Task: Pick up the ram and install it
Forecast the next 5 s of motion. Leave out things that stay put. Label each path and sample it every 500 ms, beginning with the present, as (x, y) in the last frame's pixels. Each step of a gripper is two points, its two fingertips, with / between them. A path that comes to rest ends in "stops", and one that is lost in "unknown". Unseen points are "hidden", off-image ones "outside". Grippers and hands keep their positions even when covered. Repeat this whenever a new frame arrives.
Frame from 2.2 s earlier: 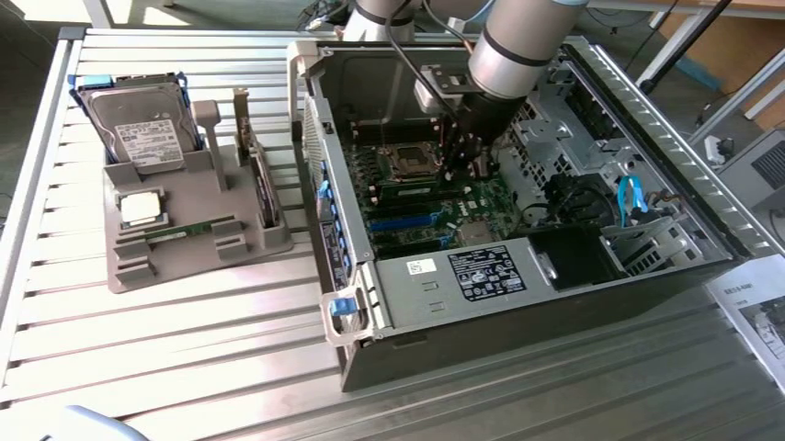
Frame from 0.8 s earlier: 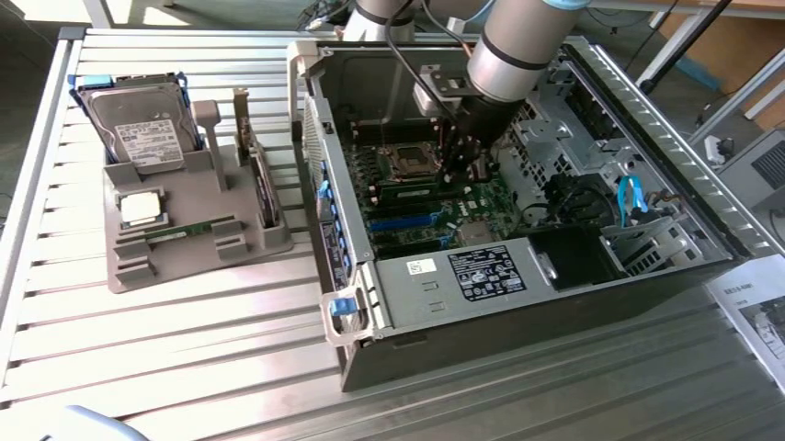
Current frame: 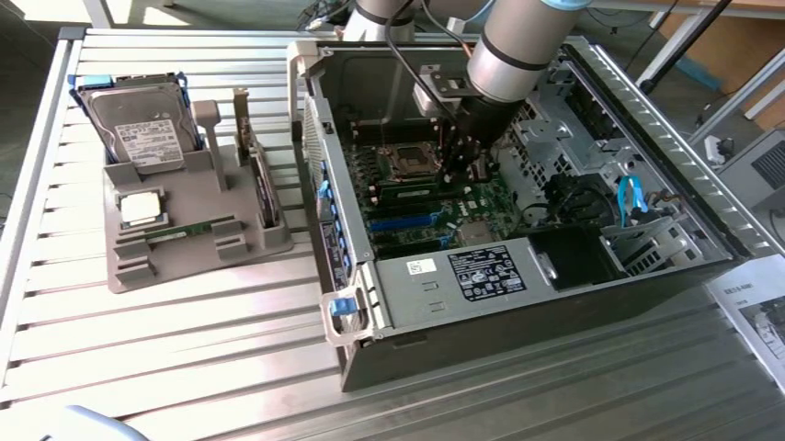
gripper: (442, 185)/(443, 186) (441, 184)/(443, 188) (441, 182)/(444, 190) (441, 182)/(444, 190) (441, 181)/(445, 189) (442, 177)/(446, 186) (444, 174)/(447, 182) (446, 169)/(449, 178) (447, 165)/(451, 173) (450, 160)/(453, 169) (452, 154)/(456, 163)

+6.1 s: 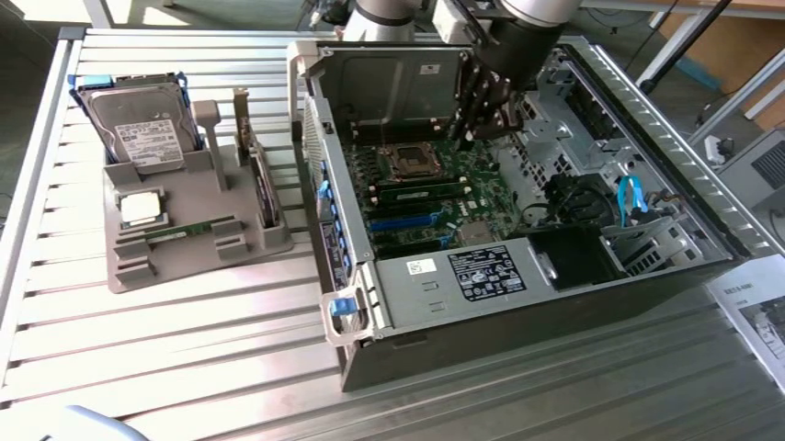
gripper: (458, 139)/(462, 148) (461, 132)/(465, 141) (463, 127)/(467, 136) stops

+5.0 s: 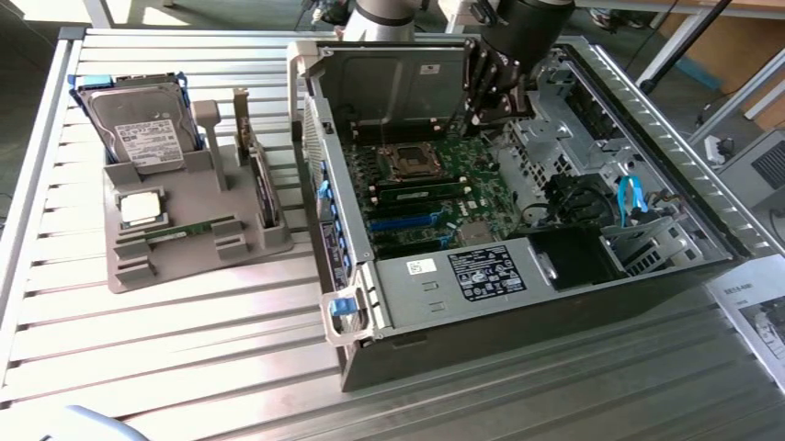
gripper: (468, 131)/(468, 131) (469, 131)/(469, 131) (477, 131)/(477, 131) (483, 130)/(483, 130) (489, 130)/(489, 130) (490, 130)/(490, 130) (489, 132)/(489, 132) (488, 136)/(488, 136) (486, 140)/(486, 140) (485, 143)/(485, 143) (484, 147)/(484, 147)

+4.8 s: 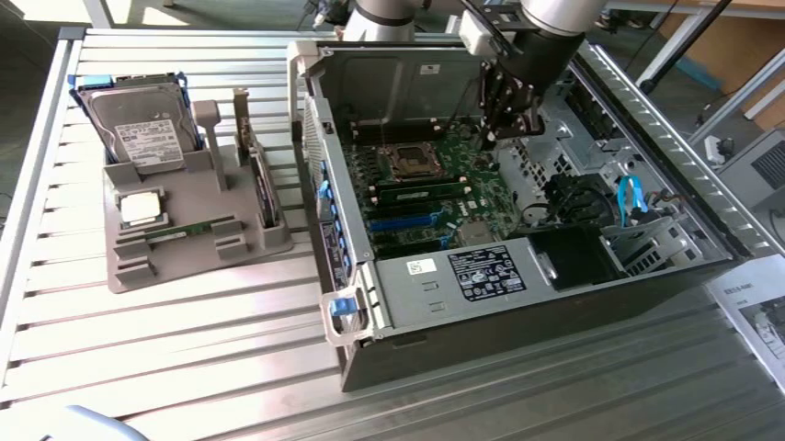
gripper: (484, 145)/(484, 145) (483, 149)/(483, 149) (481, 153)/(481, 153) (480, 157)/(480, 157) (478, 161)/(478, 161) (476, 165)/(476, 165) (474, 169)/(475, 169) (473, 173)/(473, 173) stops

